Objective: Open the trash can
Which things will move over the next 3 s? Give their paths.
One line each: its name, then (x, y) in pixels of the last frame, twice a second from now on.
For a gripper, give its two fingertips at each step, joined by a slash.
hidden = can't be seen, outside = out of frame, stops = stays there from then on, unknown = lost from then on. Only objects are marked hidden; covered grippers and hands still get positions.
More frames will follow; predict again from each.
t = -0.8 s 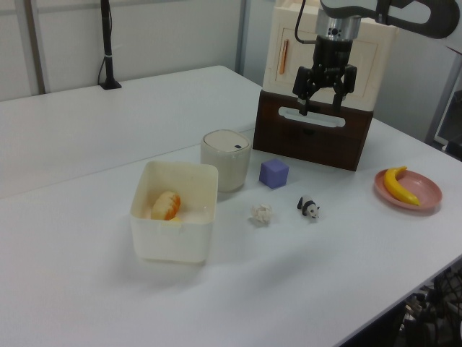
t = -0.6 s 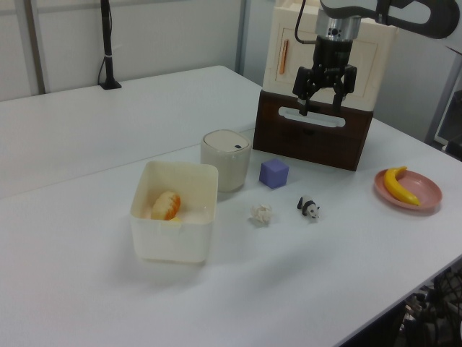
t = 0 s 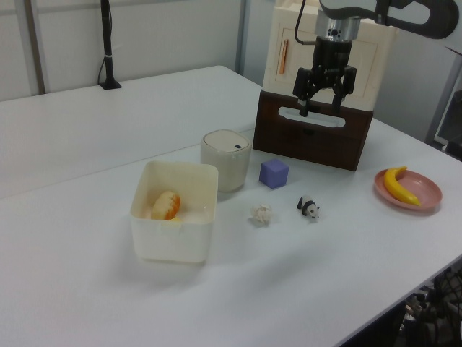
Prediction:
gripper: (334, 112)/(304, 116) (325, 118)/(312, 120) (300, 117)/(299, 117) (250, 117)/(250, 117) (239, 143)/(238, 143) (235, 142)/(234, 142) (257, 110)/(257, 110)

